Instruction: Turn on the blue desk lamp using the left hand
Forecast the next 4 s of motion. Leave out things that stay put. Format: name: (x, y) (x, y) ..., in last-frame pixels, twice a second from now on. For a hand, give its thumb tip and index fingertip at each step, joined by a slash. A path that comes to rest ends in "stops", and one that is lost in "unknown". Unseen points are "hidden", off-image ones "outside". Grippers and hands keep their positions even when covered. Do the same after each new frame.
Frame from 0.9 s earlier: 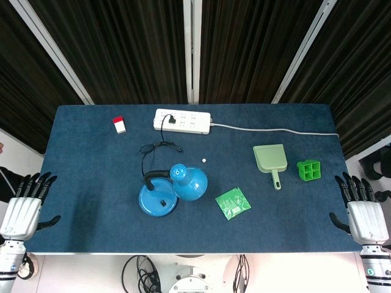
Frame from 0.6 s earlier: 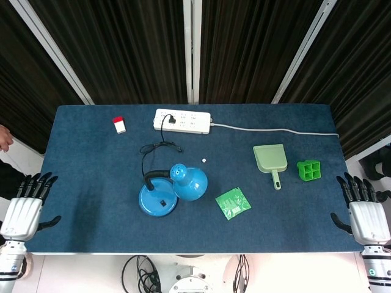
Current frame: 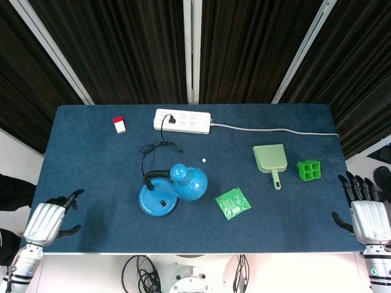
left robot hand: (81, 226)/(84, 190) (119, 233)/(131, 212) (139, 224)/(153, 204) (144, 223)/(162, 202) (145, 223)/(163, 202) (147, 223)/(164, 203) (148, 224)/(165, 205) (143, 223)/(160, 205) (121, 216)/(133, 195)
right robot hand: (333, 212)/(339, 175) (334, 212)/(340, 175) (337, 211)/(345, 173) (339, 210)/(348, 173) (341, 209)/(350, 172) (340, 210)/(349, 173) (340, 210)/(349, 174) (340, 211)/(349, 174) (343, 211)/(353, 173)

